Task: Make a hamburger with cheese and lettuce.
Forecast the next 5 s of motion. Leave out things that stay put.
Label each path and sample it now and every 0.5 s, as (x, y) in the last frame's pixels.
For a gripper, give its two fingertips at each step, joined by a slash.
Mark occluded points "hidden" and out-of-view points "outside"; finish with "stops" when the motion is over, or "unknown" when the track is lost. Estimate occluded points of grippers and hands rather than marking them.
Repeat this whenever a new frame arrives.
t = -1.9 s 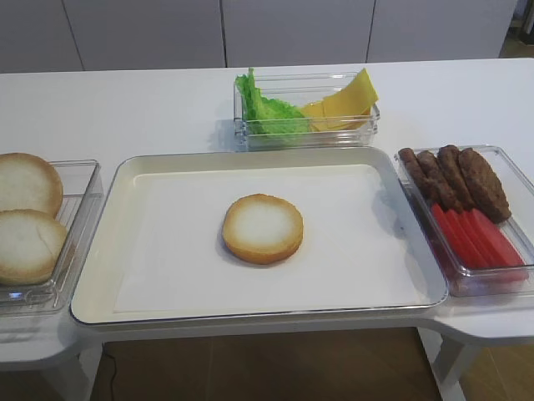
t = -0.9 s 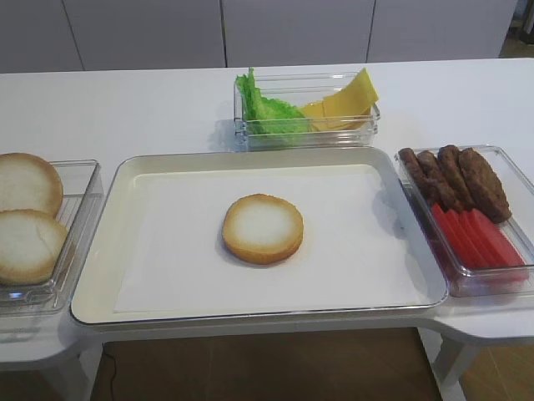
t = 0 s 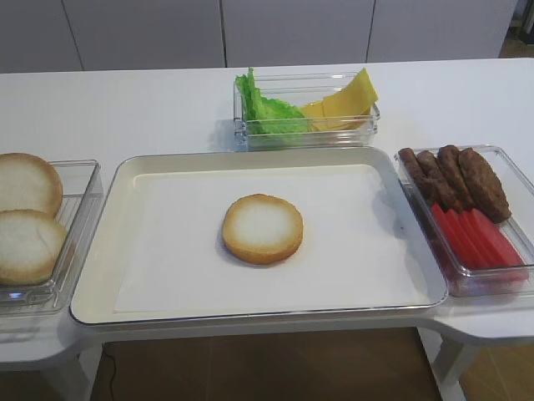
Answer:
green lettuce leaf: (272, 109) (272, 109) (272, 109) (272, 109) (272, 109) (272, 109) (272, 109) (272, 109) (272, 109) (273, 103) (273, 96)
robot's right gripper: outside outside outside (419, 0)/(453, 7) (304, 21)/(330, 27) (258, 55)/(281, 62) (251, 64)/(274, 73) (247, 62)/(270, 71) (248, 77)/(268, 84) (258, 84)/(269, 87) (262, 85)/(263, 85)

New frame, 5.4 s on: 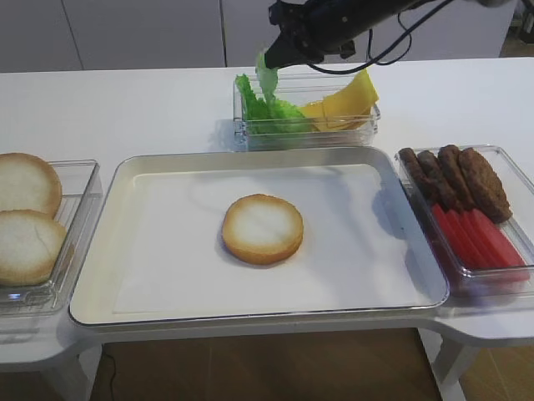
green lettuce leaf: (274, 90) (285, 63) (307, 40) (345, 100) (324, 143) (307, 168) (297, 190) (294, 202) (282, 207) (269, 216) (259, 223)
robot's right gripper: (267, 64)/(268, 64) (278, 31)/(279, 32) outside (346, 42)/(347, 42) (314, 111)/(315, 110) (305, 133)/(306, 132) (293, 158)/(294, 158) (270, 167)/(271, 167) (254, 174)/(255, 174) (251, 175)/(255, 175) (241, 176)/(284, 173)

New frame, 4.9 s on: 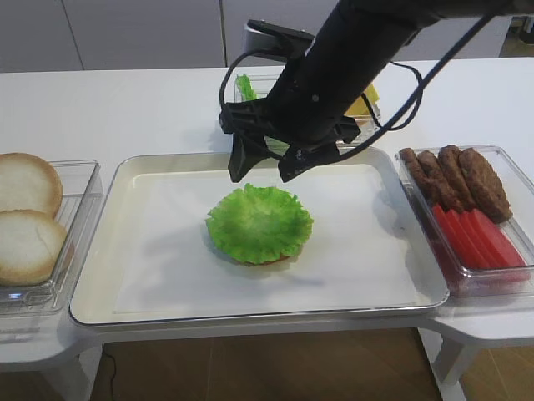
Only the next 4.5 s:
robot's right gripper: (236, 175)/(277, 174) (330, 147)/(371, 144) (501, 90)/outside outside outside stops

